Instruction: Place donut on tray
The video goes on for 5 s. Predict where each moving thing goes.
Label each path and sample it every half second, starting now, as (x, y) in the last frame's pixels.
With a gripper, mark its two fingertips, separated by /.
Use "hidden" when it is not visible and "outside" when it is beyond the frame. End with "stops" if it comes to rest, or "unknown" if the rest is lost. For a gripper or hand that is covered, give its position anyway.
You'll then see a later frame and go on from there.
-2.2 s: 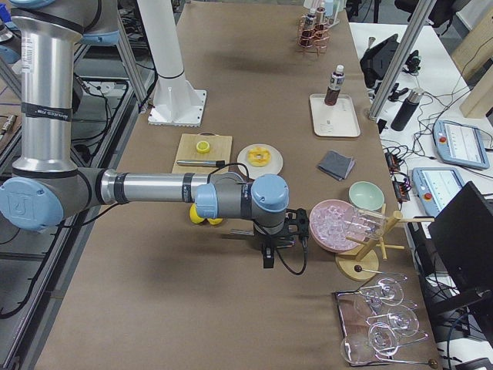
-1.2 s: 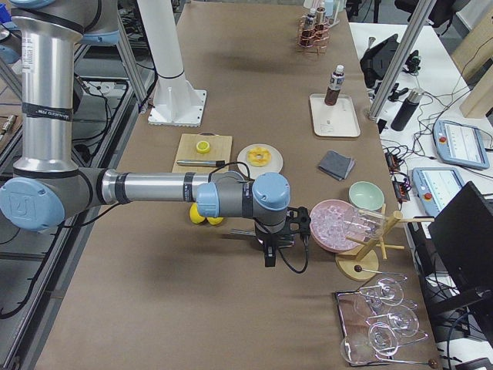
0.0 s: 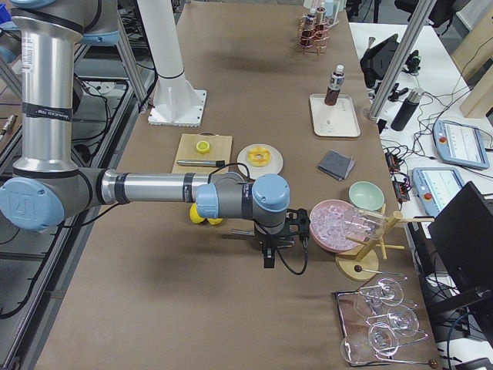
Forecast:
black robot gripper: (269, 267)/(269, 259) (269, 267)/(269, 259) (269, 266)/(269, 258) (270, 265)/(270, 256) (270, 264)/(270, 256) (270, 264)/(270, 256) (270, 262)/(270, 253) (273, 244)/(273, 237) (275, 201)/(275, 193) (269, 193)/(269, 185) (263, 188)/(263, 180)

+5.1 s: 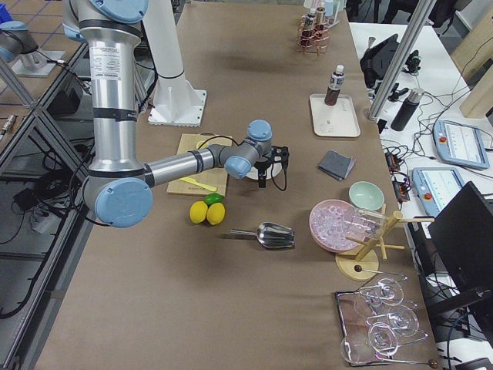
white round plate: (260, 162) (260, 160) (260, 159) (262, 156) (272, 142) (282, 128) (315, 115) (328, 112) (334, 114) (338, 117) (336, 120)
yellow glazed donut: hidden hidden hidden hidden hidden hidden (325, 109) (330, 110) (336, 112) (339, 114) (337, 116)
black robot gripper: (262, 187)/(262, 180) (261, 184)/(261, 176) (261, 180)/(261, 173) (261, 175)/(261, 169) (269, 162)/(269, 156) (277, 149)/(278, 143) (310, 132)/(311, 126) (323, 127)/(325, 122) (329, 127)/(331, 121) (332, 128)/(334, 122) (331, 130)/(333, 124)

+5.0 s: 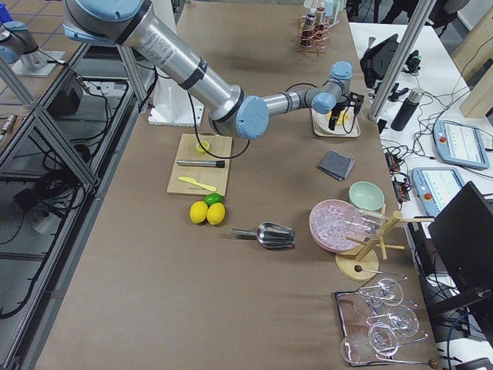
black robot gripper: (331, 130)/(333, 124) (328, 128)/(330, 122) (318, 139)/(319, 134) (305, 177)/(307, 171) (291, 226)/(294, 220) (283, 243)/(285, 237) (276, 260)/(277, 253) (270, 273)/(271, 265) (272, 271)/(272, 263) stops

